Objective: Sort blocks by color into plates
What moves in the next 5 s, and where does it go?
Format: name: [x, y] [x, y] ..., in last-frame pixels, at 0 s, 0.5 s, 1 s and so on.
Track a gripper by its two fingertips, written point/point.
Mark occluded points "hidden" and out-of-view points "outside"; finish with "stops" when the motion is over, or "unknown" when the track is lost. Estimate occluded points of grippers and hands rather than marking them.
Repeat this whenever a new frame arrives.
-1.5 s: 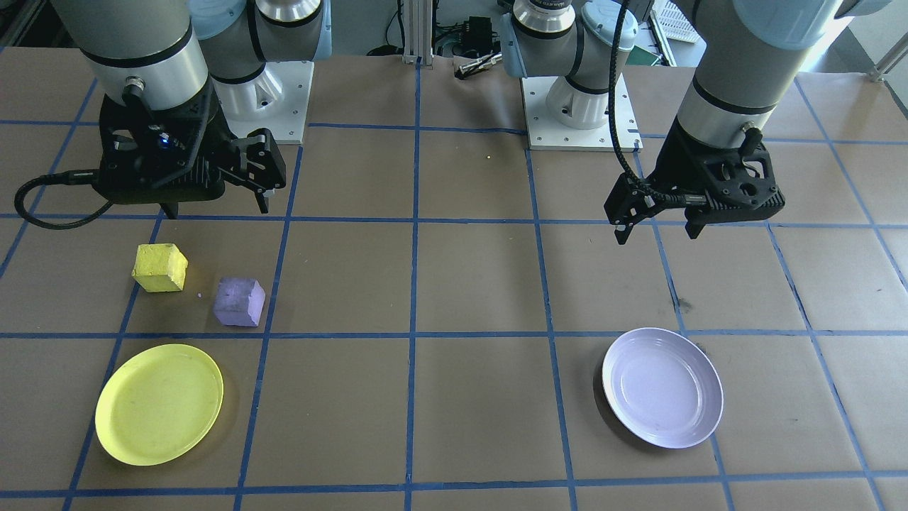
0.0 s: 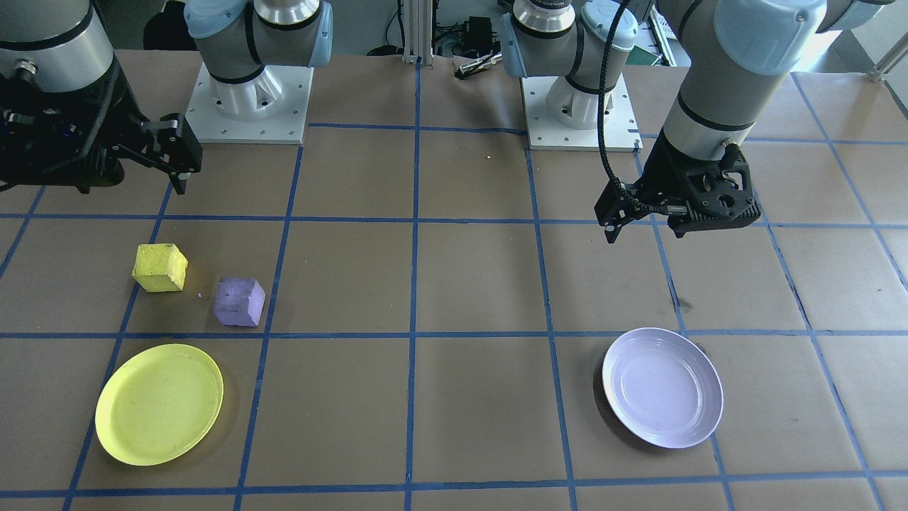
yellow block: [160, 267] [160, 267] [160, 267] [160, 267] [160, 267] [160, 267] [153, 288] [135, 341] [117, 393] [134, 395] [153, 396]
robot's right gripper: [180, 189]/[92, 188] [146, 207]/[59, 206] [137, 250]/[66, 251] [159, 254]/[99, 260] [166, 249]/[109, 255] [177, 259]/[127, 265] [158, 277]/[155, 277] [130, 292]/[128, 292] [112, 402]/[105, 403] [165, 430]/[152, 433] [189, 397]/[125, 410]

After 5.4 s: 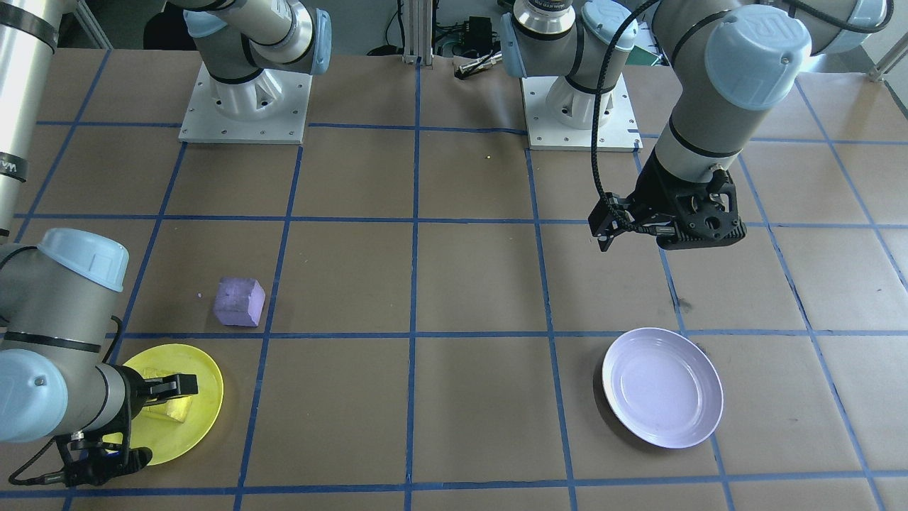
purple block: [240, 301] [240, 301] [240, 301] [240, 301] [240, 301] [243, 305] [260, 308] [349, 297] [439, 287] [448, 295] [448, 295]
robot's left gripper: [666, 242]/[605, 247] [667, 241]/[606, 246] [669, 234]/[606, 239] [660, 245]/[599, 250] [665, 234]/[603, 239] [668, 232]/[606, 238] [666, 239]/[605, 245] [665, 244]/[604, 249] [664, 245]/[603, 250] [662, 247]/[601, 253] [648, 245]/[587, 252]
robot's right gripper: [185, 391]/[121, 404] [185, 391]/[121, 403] [202, 340]/[136, 345] [256, 304]/[200, 306] [251, 298]/[216, 301] [245, 304]/[236, 304] [274, 307]/[266, 306] [398, 297]/[385, 296] [475, 279]/[422, 277] [482, 284]/[430, 282] [463, 318]/[401, 323]

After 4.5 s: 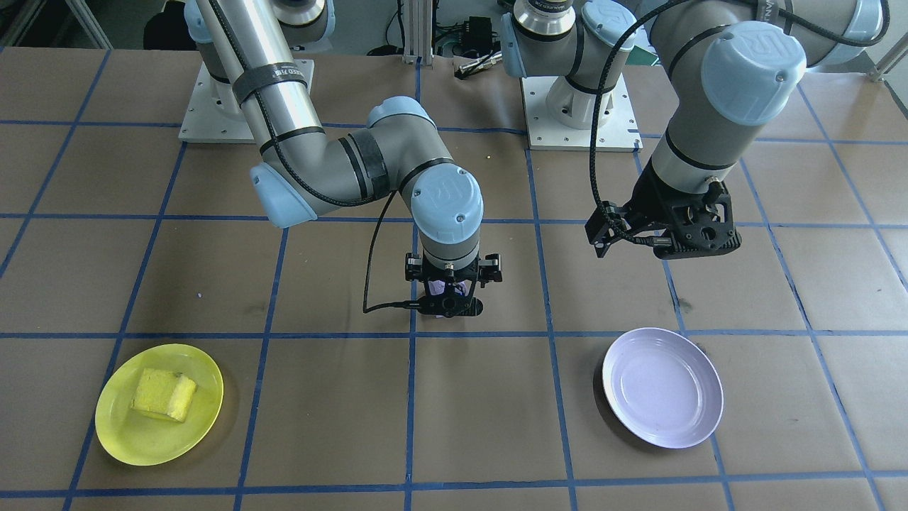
purple block: [448, 295] [448, 295] [448, 295] [448, 295] [449, 295] [451, 295] [453, 295] [466, 293] [528, 291] [619, 318] [654, 361]
robot's left gripper: [662, 247]/[601, 253] [648, 245]/[587, 252] [567, 273]/[508, 277] [480, 286]/[425, 291] [471, 293]/[420, 296] [470, 294]/[420, 296] [445, 299]/[445, 299] [462, 280]/[462, 280] [530, 295]/[530, 295] [614, 318]/[614, 318] [674, 353]/[674, 353]
robot's right gripper: [482, 284]/[430, 282] [463, 318]/[401, 323] [353, 306]/[281, 318] [284, 231]/[203, 250] [281, 219]/[200, 239] stops

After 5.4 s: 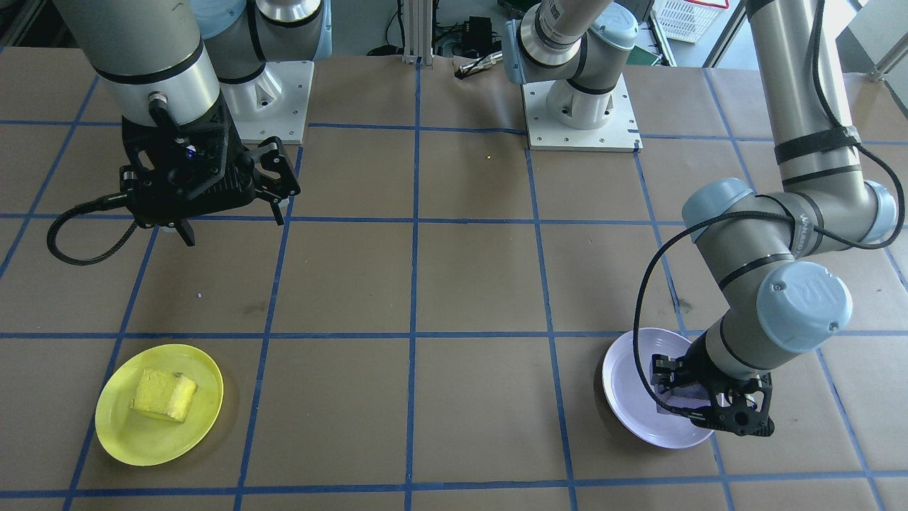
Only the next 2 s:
purple block: [680, 392] [675, 398] [671, 405] stops
robot's left gripper: [704, 393]/[657, 387] [706, 402]/[648, 394] [722, 358]/[660, 354] [733, 301]/[665, 303] [713, 248]/[640, 251]

